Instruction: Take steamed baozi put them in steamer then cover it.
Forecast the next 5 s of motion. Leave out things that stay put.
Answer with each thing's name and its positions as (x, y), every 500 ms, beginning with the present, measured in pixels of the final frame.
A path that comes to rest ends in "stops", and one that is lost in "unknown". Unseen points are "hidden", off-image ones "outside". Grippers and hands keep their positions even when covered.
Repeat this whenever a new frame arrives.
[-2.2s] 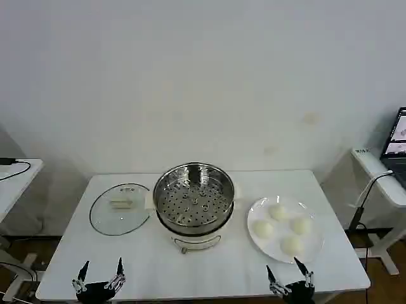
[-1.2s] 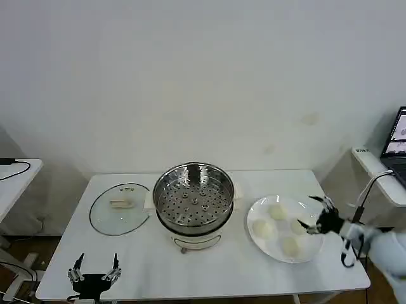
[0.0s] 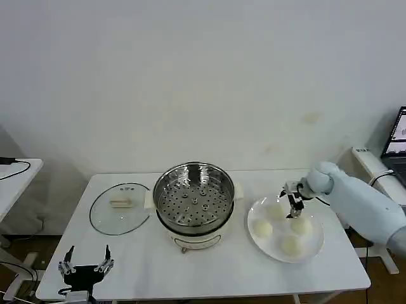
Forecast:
white baozi: (278, 212) (278, 212) (278, 212) (278, 200) (279, 181) (244, 155) (212, 167) (196, 176) (192, 181) (190, 182) (188, 183)
robot's left gripper: (90, 251) (90, 251) (90, 251) (90, 251) (95, 250) (96, 248) (95, 248) (93, 249) (93, 249) (92, 250) (98, 247)
robot's right gripper: (280, 208) (278, 211) (279, 213) (281, 202) (273, 169) (228, 153) (199, 172) (195, 180) (192, 181) (191, 182) (201, 165)

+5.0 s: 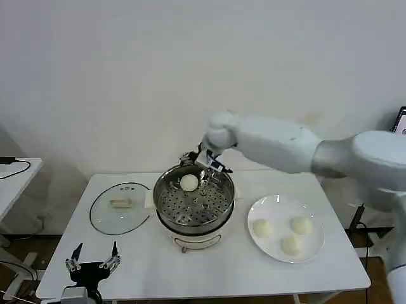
white baozi: (262, 229) (262, 229) (262, 229) (262, 229) (262, 229) (262, 229) (264, 226) (268, 203) (256, 174) (209, 172) (196, 182)
robot's left gripper: (98, 247) (102, 238) (103, 235) (101, 237) (99, 237) (100, 238) (99, 237) (102, 234) (103, 232) (94, 233) (90, 233)
robot's right gripper: (201, 165) (261, 170) (277, 207) (270, 222) (262, 225) (261, 226) (263, 224) (274, 196) (248, 164) (199, 175) (178, 191)

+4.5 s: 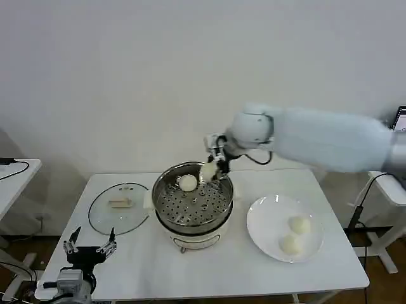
white baozi: (209, 172) (196, 182) (183, 192) (172, 200) stops
robot's right gripper: (199, 175) (178, 191) (170, 198) (169, 197) (183, 181) (236, 169) (283, 197) (298, 232) (296, 240) (291, 243) (290, 243)

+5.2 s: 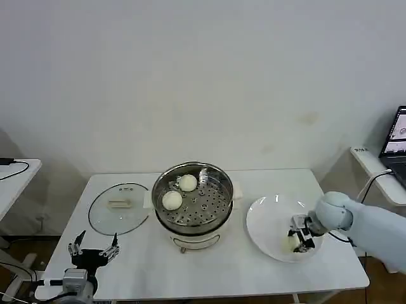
white baozi: (292, 243) (294, 218) (266, 172) (226, 185) (198, 201) (193, 213) stops
robot's left gripper: (98, 237) (96, 235) (92, 235) (87, 236) (85, 236) (84, 236) (84, 236) (87, 234) (92, 230) (95, 232) (93, 234)
robot's right gripper: (291, 241) (291, 208) (257, 167) (209, 177) (196, 203) (193, 213) (194, 214) (197, 189) (246, 168) (294, 192) (305, 216)

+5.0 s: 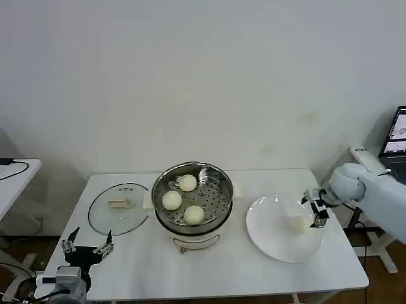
white baozi: (301, 225) (301, 225) (301, 225) (301, 220) (292, 198) (260, 171) (216, 171) (206, 184) (207, 193) stops
robot's right gripper: (305, 216) (298, 222) (296, 223) (297, 220) (289, 196) (255, 166) (207, 168) (201, 185) (203, 193) (205, 193) (203, 189)

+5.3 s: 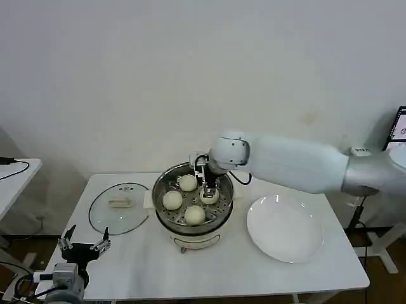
robot's left gripper: (89, 231) (91, 233) (93, 230) (98, 223) (107, 214) (107, 206) (109, 202) (113, 197) (114, 194) (114, 196) (105, 194)
robot's right gripper: (200, 182) (195, 163) (225, 154) (294, 192) (325, 220) (334, 231) (337, 236) (336, 239) (337, 240) (337, 240) (332, 238)

